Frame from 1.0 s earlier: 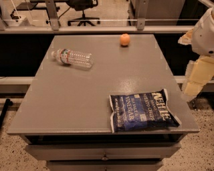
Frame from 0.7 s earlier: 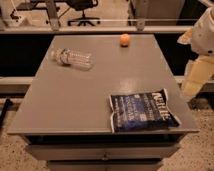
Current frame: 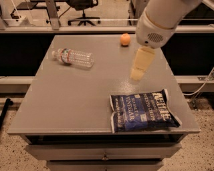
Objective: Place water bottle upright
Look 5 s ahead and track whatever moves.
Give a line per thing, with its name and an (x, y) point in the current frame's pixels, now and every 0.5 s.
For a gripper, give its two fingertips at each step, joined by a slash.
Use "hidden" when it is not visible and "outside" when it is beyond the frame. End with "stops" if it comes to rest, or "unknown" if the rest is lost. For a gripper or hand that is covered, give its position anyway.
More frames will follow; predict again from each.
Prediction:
clear plastic water bottle: (73, 58) (73, 58) (73, 58) (73, 58) (73, 58) (72, 58) (72, 57) (71, 57) (67, 47) (71, 37) (76, 27)
robot gripper with yellow fingers: (134, 82)/(142, 37) (104, 76)/(113, 37) (75, 70)/(84, 36) (63, 66)/(72, 35) (59, 67)/(68, 41) (57, 68)/(66, 46) (59, 65)/(66, 48) (61, 62)/(66, 51) (56, 51)/(61, 41) (60, 40)/(64, 30) (65, 28)/(68, 19)

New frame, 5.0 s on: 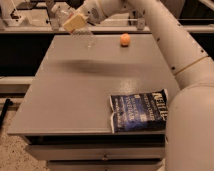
clear plastic water bottle: (76, 27) (86, 32) (93, 34) (100, 35) (107, 36) (111, 39) (114, 42) (116, 46) (118, 47) (120, 49) (120, 49)
robot gripper with yellow fingers: (65, 28)/(68, 19) (76, 33)/(79, 23) (85, 35)/(88, 25) (92, 36)/(95, 26) (99, 36)/(103, 27) (104, 38)/(108, 29) (109, 40)/(113, 32) (111, 44)/(115, 35) (113, 46)/(118, 37) (116, 51)/(120, 34) (127, 53)/(130, 28)

